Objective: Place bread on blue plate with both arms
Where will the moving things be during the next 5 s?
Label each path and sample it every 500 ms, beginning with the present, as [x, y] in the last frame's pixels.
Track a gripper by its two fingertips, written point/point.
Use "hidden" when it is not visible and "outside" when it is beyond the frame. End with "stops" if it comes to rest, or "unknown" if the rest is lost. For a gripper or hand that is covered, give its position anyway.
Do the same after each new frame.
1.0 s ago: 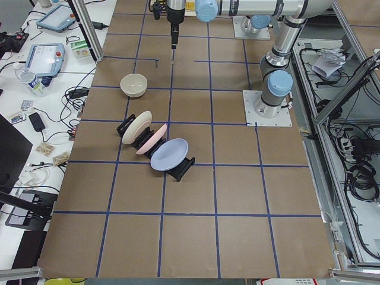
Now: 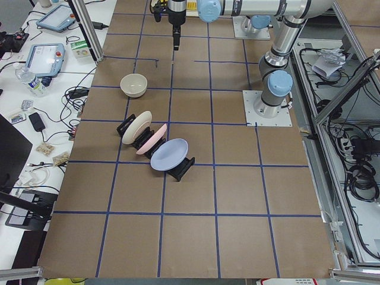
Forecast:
blue plate: [169, 154] [169, 154] [169, 154] [169, 154] [169, 154] [170, 155] [171, 155] [175, 146] [184, 124] [192, 101] [187, 80]
left gripper: [176, 50]/[176, 49] [176, 86]/[179, 82] [179, 114]/[183, 110] [184, 141]/[188, 137] [188, 169]/[193, 164] [188, 169]/[192, 165] [187, 166]/[191, 163] [188, 157]/[191, 154] [191, 137]/[194, 134] [194, 117]/[197, 114] [189, 96]/[192, 93]

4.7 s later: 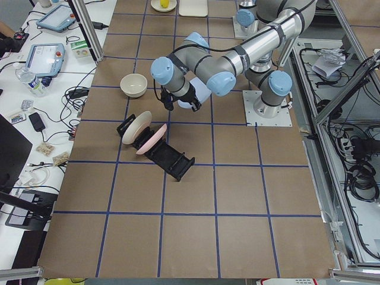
blue plate: [195, 93] [183, 73] [173, 56] stops
yellow ridged bread: hidden hidden hidden [175, 3] [175, 17] [176, 31] [177, 43] [176, 49] [176, 55] [176, 58] [176, 58]
left gripper: [195, 110]/[198, 107] [186, 88]/[188, 86] [177, 68]/[179, 66] [177, 71]/[178, 69] [172, 69]/[173, 66] [167, 66]/[167, 63] [165, 61]/[165, 59] [171, 52]/[171, 49] [177, 43]/[177, 40] [181, 39]/[181, 37] [181, 42]/[181, 39]
right gripper: outside outside outside [176, 5]/[176, 1] [176, 19]/[176, 15] [176, 33]/[176, 29] [176, 45]/[176, 42] [176, 51]/[176, 48] [175, 57]/[175, 53] [175, 52]/[175, 48] [174, 33]/[174, 29]

